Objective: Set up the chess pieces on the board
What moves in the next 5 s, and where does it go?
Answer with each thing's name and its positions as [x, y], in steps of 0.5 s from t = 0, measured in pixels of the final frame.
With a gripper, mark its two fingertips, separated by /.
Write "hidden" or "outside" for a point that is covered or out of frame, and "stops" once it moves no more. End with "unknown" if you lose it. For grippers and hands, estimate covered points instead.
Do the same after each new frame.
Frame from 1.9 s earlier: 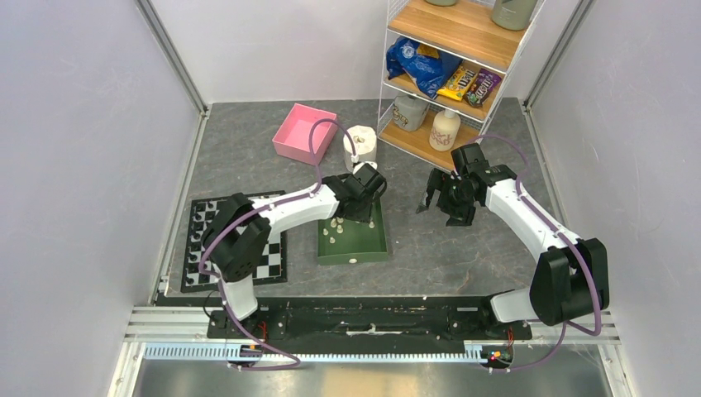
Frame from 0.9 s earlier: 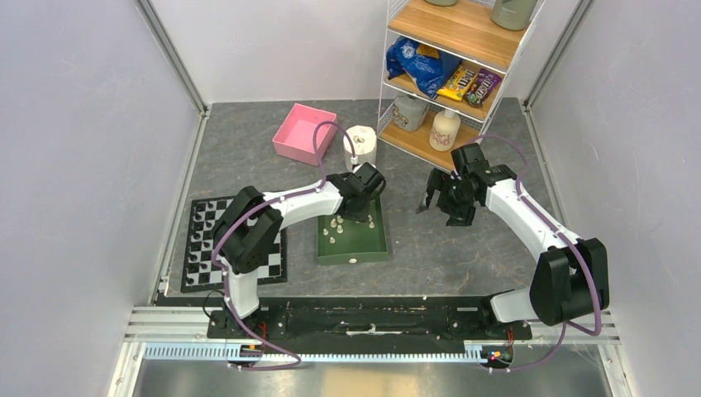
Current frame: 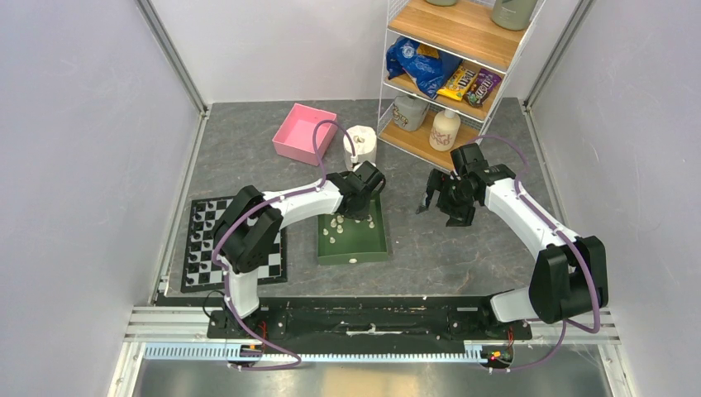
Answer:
robot's left gripper: [359, 217]/[359, 217] [357, 206]/[357, 206] [279, 215]/[279, 215] [263, 230]/[263, 230] [262, 226]/[262, 226] [263, 227]/[263, 227] [262, 226]/[262, 226] [260, 227]/[264, 225] [250, 222]/[265, 215] [302, 197]/[318, 196] [332, 212]/[340, 213]

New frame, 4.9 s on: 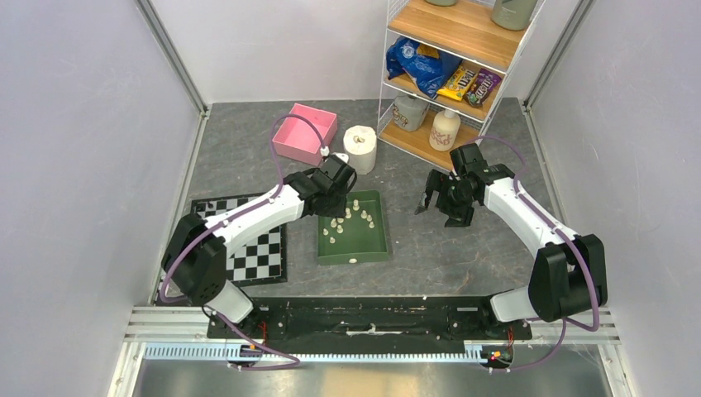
robot's left gripper: [333, 211]/[341, 212] [322, 219]/[331, 220] [320, 221]/[328, 223] [322, 218]/[328, 221] [322, 221]/[327, 225] [323, 224]/[327, 227] [324, 225]/[327, 227] stops

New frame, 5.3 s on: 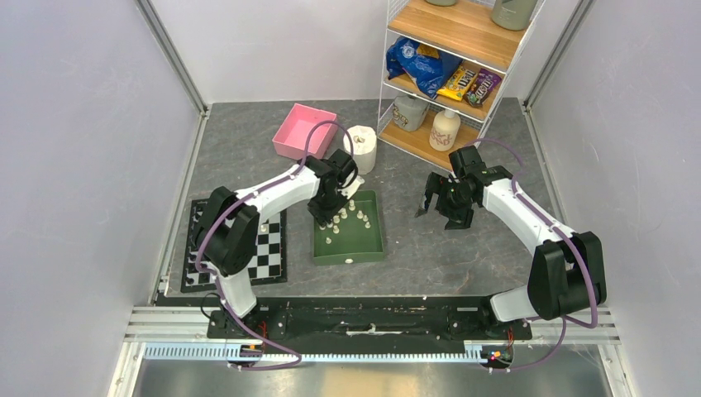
white chess pawn: [322, 227] [307, 225] [283, 222] [268, 225] [264, 229] [263, 233] [263, 237] [263, 238] [263, 238] [263, 238] hidden
robot's left gripper: [323, 224]/[324, 225] [320, 215]/[320, 215] [286, 218]/[287, 218] [268, 230]/[269, 230] [267, 227]/[267, 226] [263, 233]/[263, 233] [262, 235]/[262, 235] [257, 238]/[267, 236] [249, 217]/[271, 210] [327, 204]/[346, 205] [358, 220]/[370, 221]

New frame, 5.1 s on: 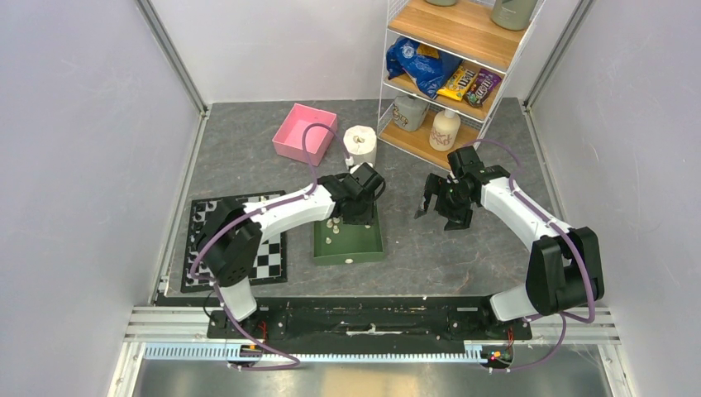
robot's left gripper: [361, 222]/[371, 222] [362, 220]/[369, 220] [363, 222]/[369, 222] [364, 223]/[368, 223] [366, 224]/[366, 224] [363, 225]/[363, 225] [326, 222]/[326, 222] [274, 230]/[274, 230] [264, 246]/[264, 245] stops

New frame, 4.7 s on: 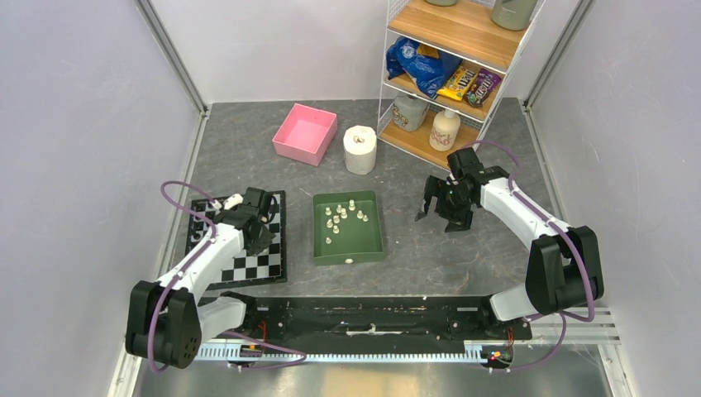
robot's left gripper: [263, 248]/[263, 247] [259, 251]/[265, 246] [253, 237]/[267, 226] [326, 199]/[343, 195] [363, 218]/[372, 216] [363, 220]/[372, 217] [361, 219]/[369, 215] [361, 219]/[367, 215] [362, 219]/[365, 218] stops

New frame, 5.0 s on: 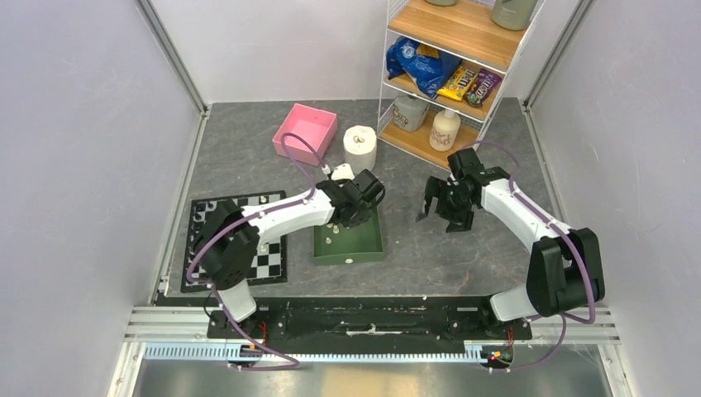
robot's left gripper: [361, 220]/[361, 220] [336, 215]/[336, 215] [285, 223]/[285, 223] [263, 250]/[263, 250] [261, 258]/[261, 258] [261, 259]/[262, 258] [258, 262]/[264, 255] [251, 259]/[263, 244] [269, 223]/[284, 213] [313, 210]/[331, 209] [327, 225]/[343, 227]

